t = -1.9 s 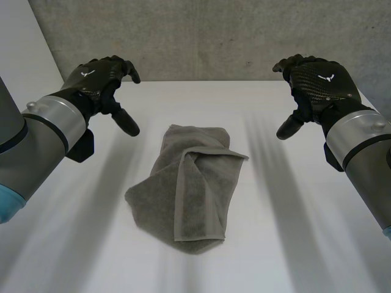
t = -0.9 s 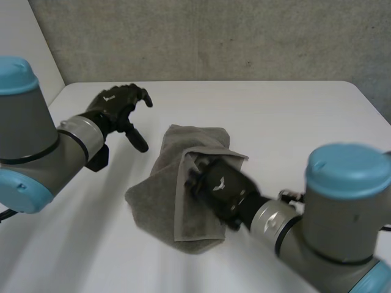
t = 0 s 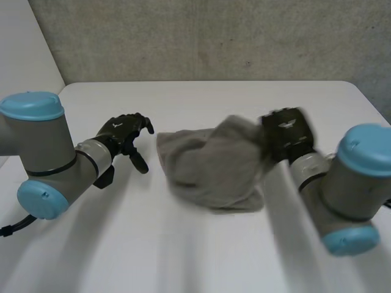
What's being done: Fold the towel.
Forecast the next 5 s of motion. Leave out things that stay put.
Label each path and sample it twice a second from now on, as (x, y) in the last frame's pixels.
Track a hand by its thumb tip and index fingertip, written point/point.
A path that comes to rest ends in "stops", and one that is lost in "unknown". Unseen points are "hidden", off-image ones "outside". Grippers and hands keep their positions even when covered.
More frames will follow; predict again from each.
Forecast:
grey towel: (218, 164) (244, 166) (245, 166) (246, 166) (246, 166) (245, 167) (245, 166) (244, 165) (244, 165) (246, 166) (242, 168)
left robot hand: (145, 171)/(152, 133) (159, 183)/(169, 145) (165, 170)/(174, 147) (169, 160)/(178, 148) (168, 158)/(176, 142) (168, 157)/(175, 136) (162, 143)/(169, 127) (159, 142)/(169, 112) (165, 157)/(171, 136) (168, 161)/(176, 151) (148, 162)/(153, 155)
right robot hand: (270, 159)/(263, 145) (319, 154)/(314, 139) (320, 156)/(315, 141) (321, 158)/(316, 142) (320, 159)/(315, 143) (320, 160)/(314, 143) (322, 155)/(316, 139) (322, 150)/(316, 135) (319, 156)/(313, 139) (319, 159)/(312, 141) (316, 156)/(309, 138)

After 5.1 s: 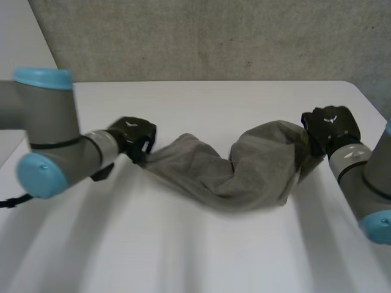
grey towel: (241, 168) (213, 132) (188, 84) (192, 149) (198, 159) (203, 161) (202, 153) stops
left robot hand: (142, 162)/(147, 155) (58, 59)/(70, 51) outside (78, 156)/(81, 148) (76, 166)/(79, 158) (90, 147)/(93, 140) (96, 123)/(98, 118) (110, 131)/(112, 101) (103, 147)/(107, 115) (107, 179)/(110, 148) (102, 181)/(106, 151)
right robot hand: (316, 155)/(309, 137) (327, 46)/(316, 27) outside (313, 154)/(301, 143) (342, 149)/(331, 141) (338, 145)/(328, 136) (325, 136)/(320, 128) (326, 125)/(323, 82) (334, 129)/(330, 86) (312, 184)/(303, 156) (303, 182)/(298, 160)

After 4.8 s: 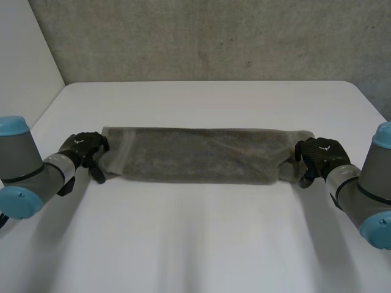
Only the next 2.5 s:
grey towel: (203, 156) (203, 156) (226, 159) (249, 163) (228, 163) (221, 163)
left robot hand: (102, 181)/(107, 150) (101, 179)/(105, 153) (101, 164)/(105, 131) (101, 148)/(105, 109) (116, 161)/(123, 122) (180, 164)/(189, 136)
right robot hand: (302, 186)/(298, 159) (305, 176)/(298, 160) (333, 152)/(326, 137) (362, 128)/(355, 114) (279, 161)/(265, 140) (290, 200)/(273, 157)

